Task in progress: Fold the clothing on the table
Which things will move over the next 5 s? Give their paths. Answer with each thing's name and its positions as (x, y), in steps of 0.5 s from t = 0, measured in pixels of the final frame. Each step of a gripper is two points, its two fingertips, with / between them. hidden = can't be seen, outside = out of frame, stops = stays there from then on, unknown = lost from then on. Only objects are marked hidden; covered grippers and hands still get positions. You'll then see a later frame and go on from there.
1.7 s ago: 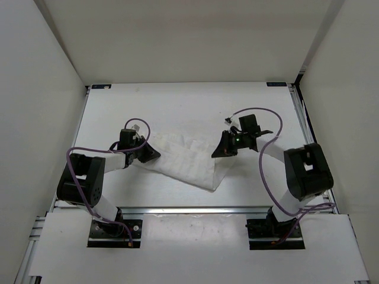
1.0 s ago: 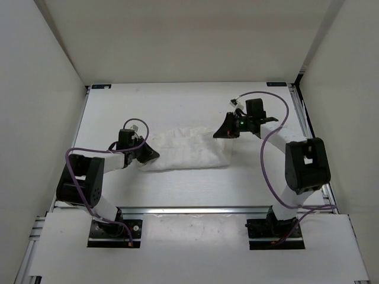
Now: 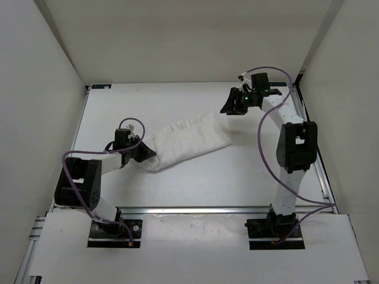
white garment: (188, 142) (188, 142) (188, 142) (186, 142) (198, 147) (200, 150) (186, 152) (192, 147) (195, 148) (195, 150) (194, 151)
robot's left gripper: (155, 153)/(155, 153) (156, 153)/(156, 153) (156, 154)/(156, 154) (156, 154)/(156, 154) (177, 157)/(177, 157) (181, 158)/(181, 158) (174, 156)/(174, 156) (172, 156)/(172, 156) (181, 133)/(181, 133) (197, 152)/(197, 152) (189, 152)/(189, 152)
robot's right gripper: (221, 112)/(227, 114) (234, 136)/(240, 139) (227, 134)/(232, 137) (218, 139)/(218, 139) (237, 145)/(237, 145) (217, 135)/(217, 135) (193, 154)/(193, 154) (213, 132)/(213, 132) (231, 145)/(231, 145) (230, 145)/(230, 145) (226, 155)/(226, 155)

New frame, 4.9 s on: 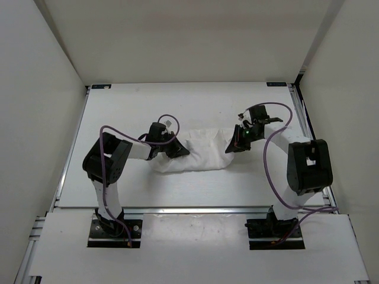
white garment: (195, 151) (189, 151) (182, 152) (182, 154) (183, 152) (178, 153) (175, 153) stops
robot's left gripper: (189, 153)/(189, 153) (182, 153)/(182, 153) (181, 153)/(181, 153) (179, 153)/(179, 153) (178, 153)/(178, 153) (171, 153)/(171, 153) (170, 153)/(170, 153) (176, 142)/(176, 142) (187, 150)/(187, 150) (187, 141)/(187, 141) (187, 148)/(187, 148)
robot's right gripper: (227, 152)/(227, 152) (229, 158)/(229, 158) (190, 142)/(190, 142) (191, 155)/(199, 157) (208, 132)/(208, 132) (182, 151)/(182, 151) (181, 158)/(181, 158) (183, 147)/(190, 149) (211, 165)/(219, 170) (206, 151)/(214, 156) (207, 150)/(214, 155)

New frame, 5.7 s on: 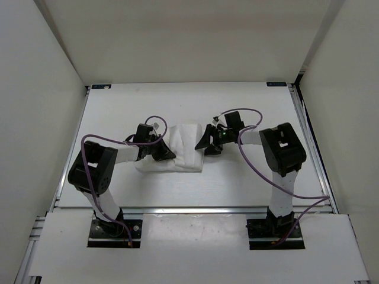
white garment: (174, 150) (175, 151) (191, 152) (206, 153) (207, 152) (211, 151) (216, 143) (202, 146) (212, 145) (204, 145) (193, 151)
robot's left gripper: (175, 156)/(175, 156) (172, 157)/(172, 157) (196, 162)/(196, 162) (199, 153)/(199, 153) (173, 154)/(173, 154) (179, 155)/(179, 155) (192, 165)/(192, 165) (189, 166)/(189, 166) (186, 167)/(186, 167) (185, 167)/(185, 167) (181, 167)/(181, 167)
robot's right gripper: (195, 148)/(202, 153) (194, 156)/(194, 156) (220, 158)/(220, 158) (229, 157)/(229, 157) (230, 156)/(230, 156) (233, 158)/(233, 158) (231, 138)/(231, 138) (210, 146)/(210, 146) (239, 144)/(239, 144) (218, 137)/(218, 137) (191, 148)/(191, 148)

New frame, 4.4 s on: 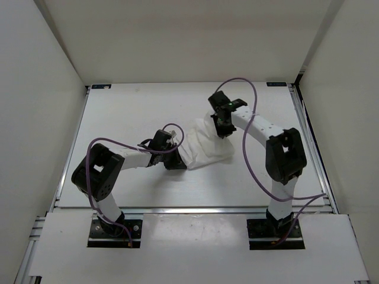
white garment: (207, 144) (195, 150) (187, 154) (175, 156) (172, 156) (171, 157) (172, 159) (171, 161) (172, 161) (176, 158) (192, 150)
robot's left gripper: (186, 167)/(186, 167) (181, 167)/(181, 167) (180, 167)/(180, 167) (159, 155)/(159, 155) (160, 143)/(160, 143) (171, 135)/(171, 135) (159, 152)/(159, 152) (156, 162)/(156, 162) (156, 159)/(156, 159) (156, 169)/(156, 169) (177, 141)/(177, 141)
robot's right gripper: (224, 137)/(224, 137) (198, 145)/(198, 145) (180, 155)/(180, 155) (167, 164)/(172, 163) (176, 145)/(177, 145) (177, 147)/(177, 147) (175, 168)/(175, 168) (172, 176)/(172, 176) (189, 138)/(190, 139) (215, 142)/(217, 143) (224, 149)/(227, 150)

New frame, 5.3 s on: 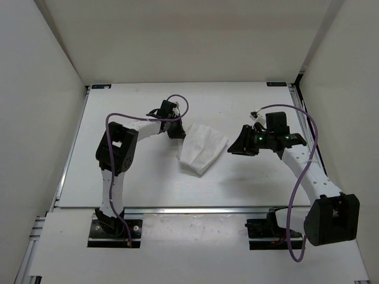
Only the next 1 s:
robot's left gripper: (185, 137)/(185, 137) (133, 135)/(148, 127) (136, 175)/(152, 168)
robot's right gripper: (228, 150)/(232, 152) (246, 144)/(252, 148) (248, 147)/(255, 152)

